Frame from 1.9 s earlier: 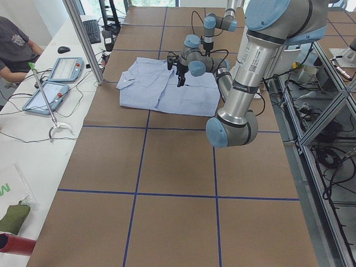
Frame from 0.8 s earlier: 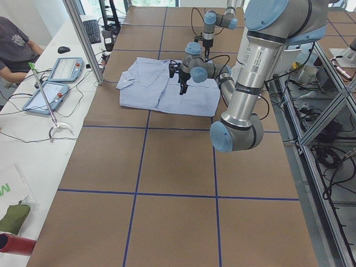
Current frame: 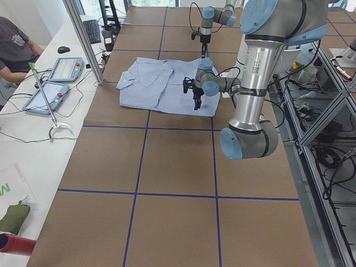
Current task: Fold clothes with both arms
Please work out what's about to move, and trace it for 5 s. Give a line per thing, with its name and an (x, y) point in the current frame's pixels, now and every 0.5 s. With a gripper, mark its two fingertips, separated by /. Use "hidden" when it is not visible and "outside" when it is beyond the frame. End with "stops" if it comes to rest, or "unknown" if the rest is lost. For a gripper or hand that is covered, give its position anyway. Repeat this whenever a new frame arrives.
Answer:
robot's left gripper: (196, 110)/(195, 100) (199, 116)/(199, 106) (203, 118)/(203, 108) (204, 116)/(203, 106) (204, 116)/(203, 107) (204, 117)/(204, 108) (204, 118)/(204, 110) stops

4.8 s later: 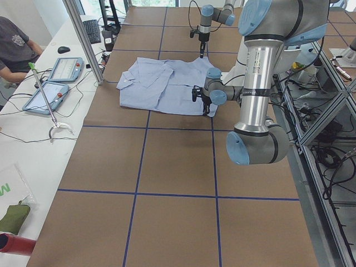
light blue shirt: (170, 86) (169, 85) (169, 84) (167, 84) (166, 84) (165, 84) (164, 84) (163, 84) (163, 84) (164, 82) (167, 79)
robot's left gripper: (204, 116)/(204, 112) (205, 111)/(205, 111) (208, 107)/(208, 107) (205, 107)/(205, 107) (203, 108)/(203, 108) (201, 105)/(201, 105) (200, 105)/(200, 105) (196, 106)/(196, 105) (196, 104)/(196, 104) (200, 96)/(200, 96) (205, 90)/(205, 90)
robot's right gripper: (202, 58)/(202, 58) (202, 57)/(202, 57) (200, 55)/(200, 55) (198, 53)/(198, 53) (196, 52)/(196, 52) (194, 49)/(194, 49) (194, 48)/(194, 48) (193, 47)/(193, 47) (193, 46)/(193, 46) (195, 43)/(195, 43) (201, 38)/(201, 38)

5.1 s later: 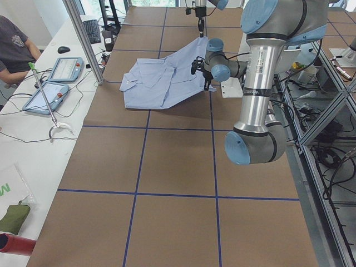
light blue shirt: (167, 78) (176, 77) (183, 76) (183, 78) (180, 79) (176, 80) (173, 81) (171, 81) (169, 81) stops
robot's left gripper: (206, 90)/(206, 90) (214, 87)/(214, 87) (225, 82)/(225, 82) (224, 84)/(224, 84) (215, 88)/(215, 88) (204, 89)/(204, 88) (192, 88)/(193, 88) (184, 91)/(184, 90) (179, 89)/(179, 89) (172, 89)/(172, 89) (165, 91)/(165, 91)
robot's right gripper: (202, 38)/(202, 38) (207, 33)/(207, 33) (211, 32)/(211, 32) (207, 32)/(207, 32) (200, 34)/(200, 34) (192, 35)/(192, 35) (182, 37)/(182, 37) (177, 38)/(177, 38) (172, 38)/(172, 38) (169, 37)/(169, 37) (165, 41)/(165, 41)

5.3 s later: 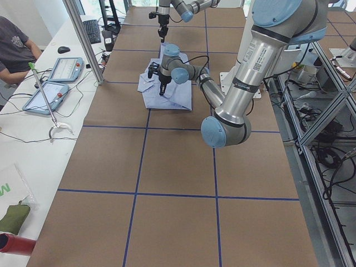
robot's left gripper: (160, 96)/(160, 96) (158, 100)/(158, 100) (158, 102)/(158, 101) (157, 103)/(157, 103) (157, 103)/(157, 102) (155, 100)/(156, 91) (158, 94)/(159, 83) stops
robot's right gripper: (162, 43)/(162, 43) (159, 46)/(160, 46) (158, 47)/(158, 47) (156, 49)/(156, 49) (156, 49)/(156, 49) (157, 47)/(160, 45) (170, 50)/(173, 46) (179, 57)/(181, 52) (181, 60)/(183, 55) stops

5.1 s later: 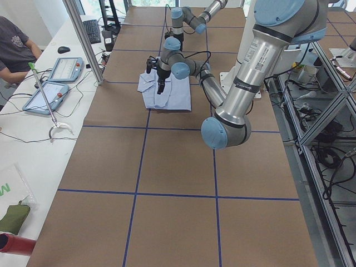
light blue shirt: (166, 83) (168, 82) (171, 81) (177, 78) (188, 71) (190, 70) (192, 68) stops
robot's left gripper: (159, 94)/(159, 83) (159, 93)/(159, 83) (158, 94)/(159, 83) (158, 94)/(159, 83) (160, 94)/(160, 84) (163, 94)/(164, 84) (167, 91)/(167, 81) (187, 89)/(185, 79) (209, 89)/(204, 80) (209, 92)/(204, 83) (207, 94)/(202, 85)
robot's right gripper: (180, 58)/(181, 57) (181, 57)/(181, 56) (188, 53)/(188, 53) (201, 50)/(202, 50) (214, 47)/(214, 47) (219, 43)/(219, 43) (216, 46)/(217, 43) (200, 42)/(203, 39) (189, 34)/(192, 33) (187, 33)/(190, 31) (187, 32)/(190, 31)

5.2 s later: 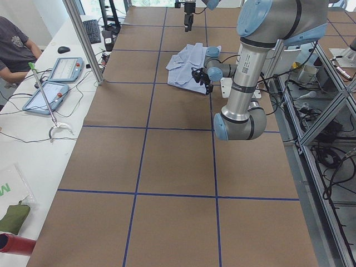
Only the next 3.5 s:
light blue shirt: (192, 68) (192, 68) (192, 68) (192, 68) (191, 69) (190, 69) (186, 70) (180, 73)
robot's left gripper: (207, 94)/(202, 86) (206, 95)/(201, 87) (206, 95)/(201, 88) (205, 95)/(202, 90) (205, 89)/(205, 89) (199, 88)/(198, 88) (175, 87)/(175, 87) (151, 86)/(151, 86)

